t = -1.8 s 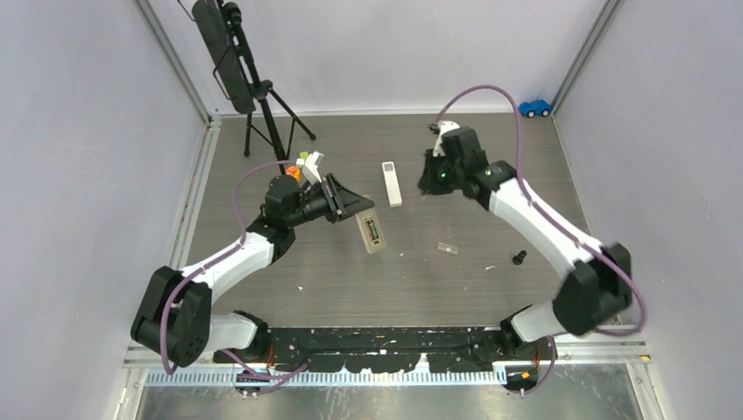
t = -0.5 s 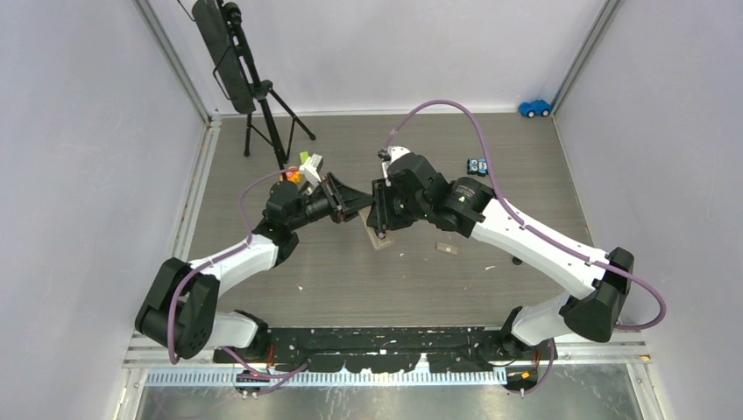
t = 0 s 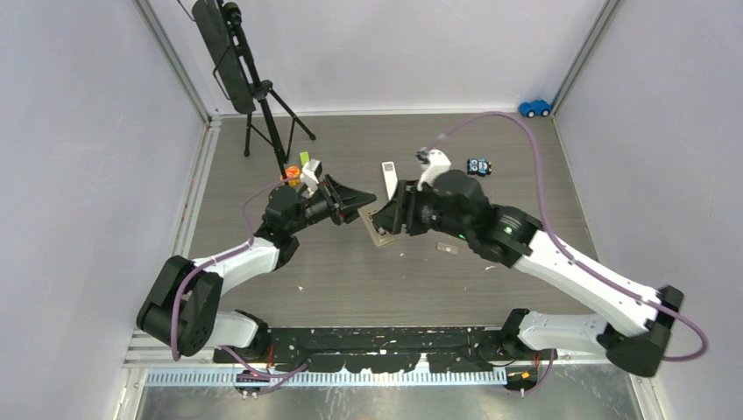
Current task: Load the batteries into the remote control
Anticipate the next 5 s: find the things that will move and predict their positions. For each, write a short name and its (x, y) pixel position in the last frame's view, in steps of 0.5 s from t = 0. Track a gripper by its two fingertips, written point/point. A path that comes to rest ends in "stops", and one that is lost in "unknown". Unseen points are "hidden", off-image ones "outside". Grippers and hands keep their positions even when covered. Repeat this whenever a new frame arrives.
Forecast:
beige and white remote control: (376, 224) (370, 209) (369, 207) (368, 205) (368, 207) (370, 218) (365, 226) (371, 239) (375, 245) (370, 246) (366, 248)
small dark battery: (381, 229) (372, 209) (371, 207) (370, 205) (370, 208) (373, 219) (367, 230) (376, 241) (381, 248) (377, 248) (372, 250)
robot's left gripper: (375, 201)/(375, 196) (366, 189)/(364, 183) (367, 188)/(365, 182) (366, 185)/(363, 179) (367, 182)/(364, 176) (373, 188)/(372, 186) (365, 200)/(367, 199) (369, 222)/(373, 219) (370, 225)/(374, 221) (357, 235)/(369, 222) (337, 250)/(359, 233)
robot's right gripper: (375, 217)/(392, 214) (386, 207)/(398, 213) (369, 204)/(377, 213) (367, 204)/(371, 209) (368, 204)/(373, 209) (370, 213)/(386, 217) (406, 211)/(428, 214) (433, 238)/(450, 243) (435, 246)/(443, 249) (435, 241)/(442, 242) (436, 240)/(436, 240)

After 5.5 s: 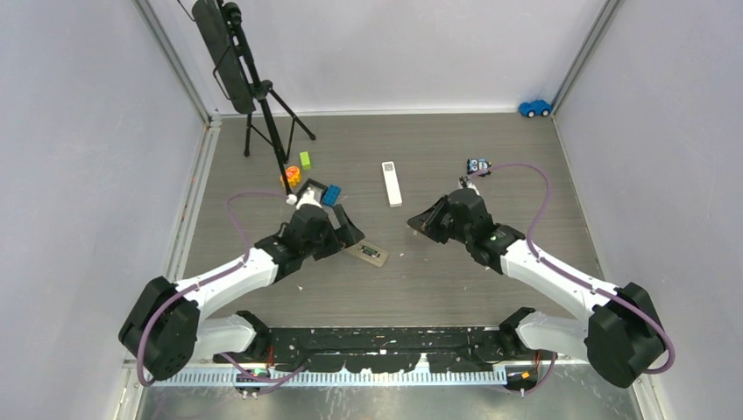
small beige battery cover: (413, 230) (401, 202) (395, 184) (382, 183) (382, 183) (382, 181) (383, 186) (389, 196) (388, 207) (384, 217) (369, 246)
robot's left gripper: (337, 245)/(361, 233) (373, 218)/(388, 222) (383, 204)/(382, 187) (385, 193)/(376, 174) (381, 184)/(375, 173) (379, 180)/(377, 177) (376, 174)/(375, 173) (385, 185)/(385, 184) (390, 195)/(390, 194) (379, 206)/(383, 196) (324, 238)/(342, 229)
robot's right gripper: (411, 222)/(411, 222) (402, 192)/(402, 192) (400, 174)/(400, 174) (382, 175)/(382, 175) (385, 176)/(385, 176) (390, 177)/(390, 177) (397, 178)/(393, 182) (404, 190)/(405, 200) (398, 209)/(401, 213) (392, 220)/(393, 221) (373, 254)/(375, 255)

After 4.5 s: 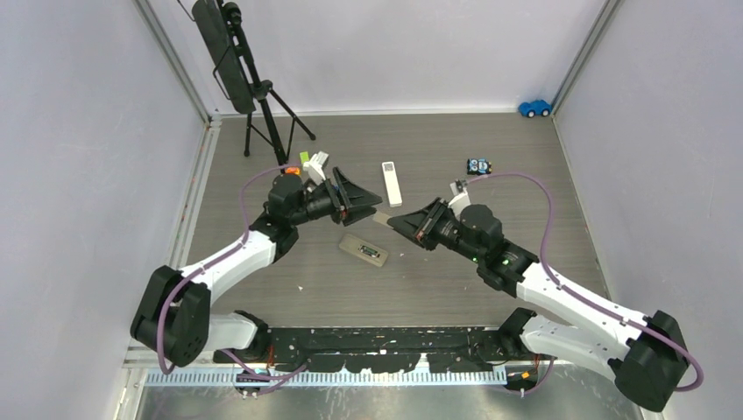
small beige battery cover: (383, 218) (367, 249) stops
robot's left gripper: (375, 208)/(380, 198) (323, 241)/(341, 232) (324, 246)/(341, 239) (330, 244)/(344, 238) stops
robot's right gripper: (390, 223)/(391, 224) (373, 254)/(374, 255) (370, 250)/(372, 251) (372, 249)/(373, 250) (370, 250)/(371, 251) (368, 249)/(375, 254) (374, 250)/(380, 253) (374, 249)/(375, 251) (373, 245)/(379, 247) (374, 251)/(384, 256) (376, 252)/(378, 252)

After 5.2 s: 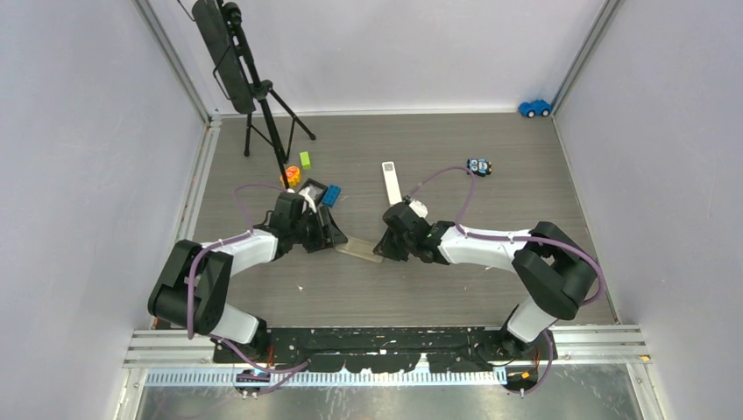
beige and white remote control: (360, 249) (360, 249) (360, 248) (360, 248) (360, 248) (358, 248) (358, 247) (359, 249) (360, 251) (369, 248) (346, 232)
robot's left gripper: (333, 244)/(346, 239) (335, 242)/(347, 238) (332, 243)/(344, 238) (328, 241)/(341, 236) (309, 231)/(329, 223) (301, 232)/(321, 222) (303, 232)/(323, 221) (305, 231)/(327, 220) (284, 241)/(313, 226) (296, 238)/(323, 224) (336, 243)/(353, 232)
robot's right gripper: (376, 251)/(377, 251) (374, 248)/(381, 251) (371, 244)/(373, 245) (371, 246)/(374, 247) (353, 245)/(378, 230) (360, 260)/(374, 241) (359, 250)/(367, 241) (348, 244)/(372, 233) (343, 252)/(363, 238) (355, 245)/(372, 239) (340, 220)/(351, 226)

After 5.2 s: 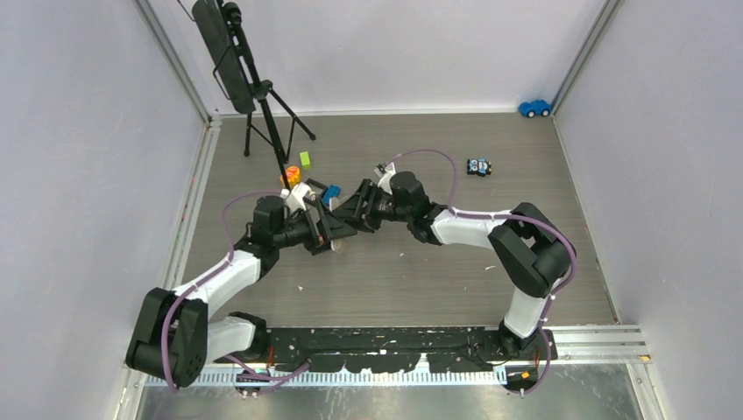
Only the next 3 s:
beige and white remote control: (334, 225) (333, 209) (336, 215) (341, 224) (347, 224) stops
robot's left gripper: (342, 242)/(355, 230) (348, 229)/(351, 221) (343, 232)/(351, 226) (341, 242)/(357, 240) (339, 237)/(356, 236) (332, 236)/(359, 237) (306, 221)/(341, 221)
robot's right gripper: (333, 214)/(342, 222) (331, 199)/(333, 207) (340, 197)/(348, 208) (392, 203)/(413, 212) (439, 222)/(464, 232) (455, 230)/(481, 241) (487, 228)/(517, 239)

